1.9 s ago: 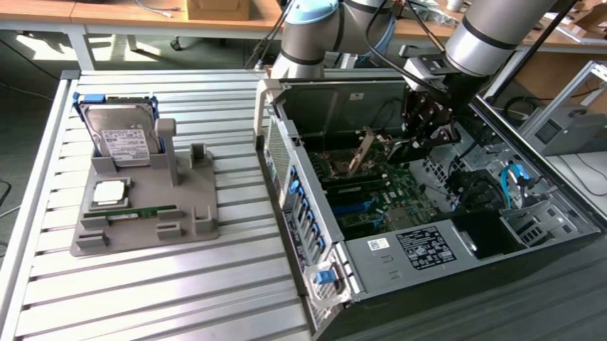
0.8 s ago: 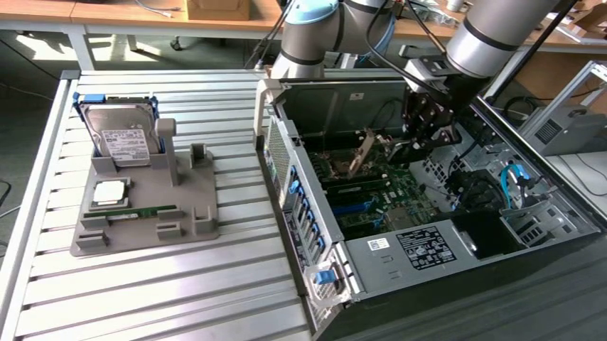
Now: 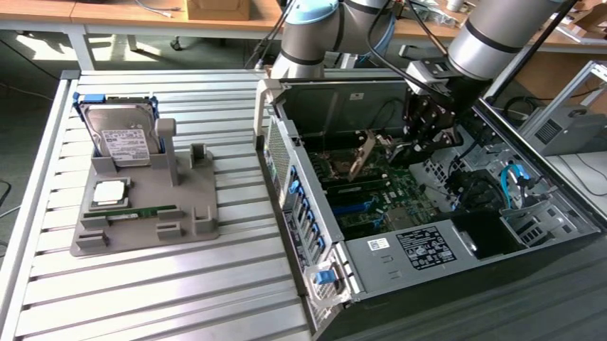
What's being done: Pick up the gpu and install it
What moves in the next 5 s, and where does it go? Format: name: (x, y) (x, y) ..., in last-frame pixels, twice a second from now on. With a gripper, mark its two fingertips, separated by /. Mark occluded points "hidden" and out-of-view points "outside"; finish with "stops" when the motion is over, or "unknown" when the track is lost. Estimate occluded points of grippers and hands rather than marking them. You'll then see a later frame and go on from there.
green graphics card with black cooler: (395, 153) (395, 155) (393, 156) (392, 156) (390, 156) (388, 157) (386, 158) (382, 158) (379, 159) (377, 159) (374, 160)
gripper: (404, 146)/(408, 154) (405, 148)/(409, 155) (404, 149)/(409, 156) (402, 149)/(407, 157) (400, 150)/(405, 158) (399, 151)/(404, 159) (397, 152)/(401, 160) (392, 153)/(397, 160) (390, 153)/(394, 161) (387, 153)/(391, 161) (384, 154)/(389, 161)

